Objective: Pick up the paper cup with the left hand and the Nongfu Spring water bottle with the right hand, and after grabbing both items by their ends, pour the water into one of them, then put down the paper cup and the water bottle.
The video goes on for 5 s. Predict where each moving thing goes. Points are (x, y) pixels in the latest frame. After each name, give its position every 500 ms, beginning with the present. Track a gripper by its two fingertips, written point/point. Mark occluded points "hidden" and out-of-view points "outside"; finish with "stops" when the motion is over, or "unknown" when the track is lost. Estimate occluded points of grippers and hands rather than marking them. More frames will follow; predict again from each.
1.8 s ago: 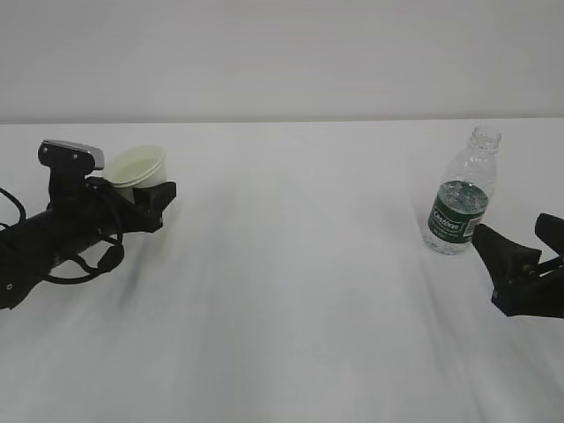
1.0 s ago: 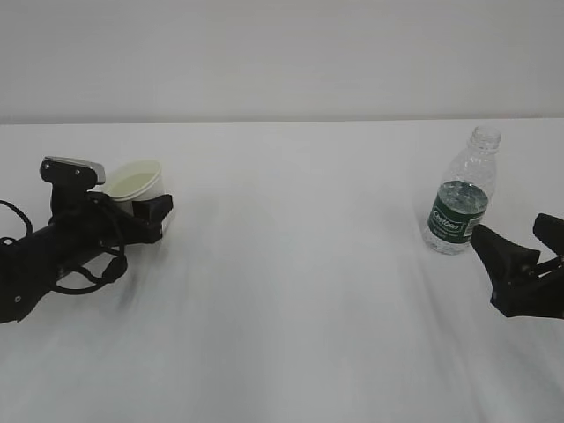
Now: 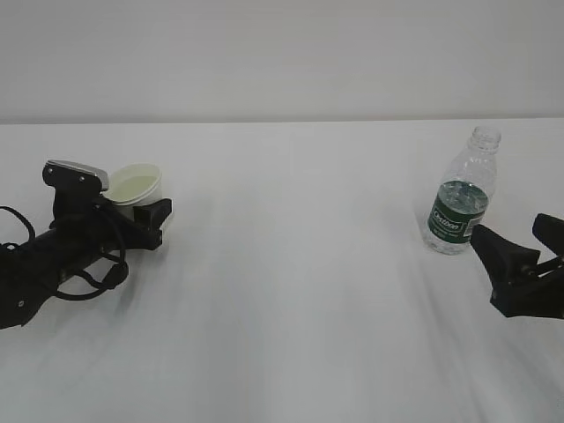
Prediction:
white paper cup: (137, 201) (137, 201) (135, 205) (131, 210) stops
robot's left gripper: (139, 199)/(168, 206) (136, 198)/(171, 207) (125, 199)/(161, 207) (118, 208)/(155, 217) (113, 207)/(154, 215) (116, 207)/(159, 218) (115, 206)/(158, 216) (102, 219)/(147, 230) (83, 207)/(131, 219) (59, 174)/(111, 185) (30, 142)/(85, 154)
robot's right gripper: (475, 237)/(528, 225) (475, 237)/(528, 225) (475, 237)/(528, 225) (475, 237)/(528, 225) (475, 237)/(528, 225) (475, 237)/(528, 225) (475, 237)/(528, 225) (475, 237)/(528, 225) (475, 237)/(528, 226) (475, 236)/(528, 226) (498, 215)/(553, 209)

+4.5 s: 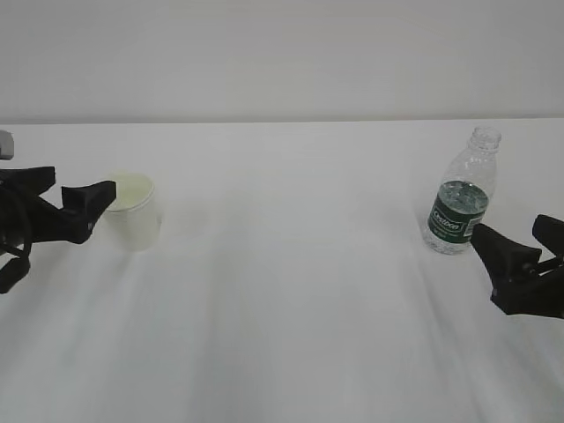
robot's left gripper: (58, 173)/(110, 184) (29, 141)/(84, 153) outside/(50, 126) outside/(7, 121) outside outside outside outside outside outside outside
robot's right gripper: (475, 236)/(528, 226) (500, 213)/(556, 208) (528, 181)/outside outside outside outside outside outside outside stops

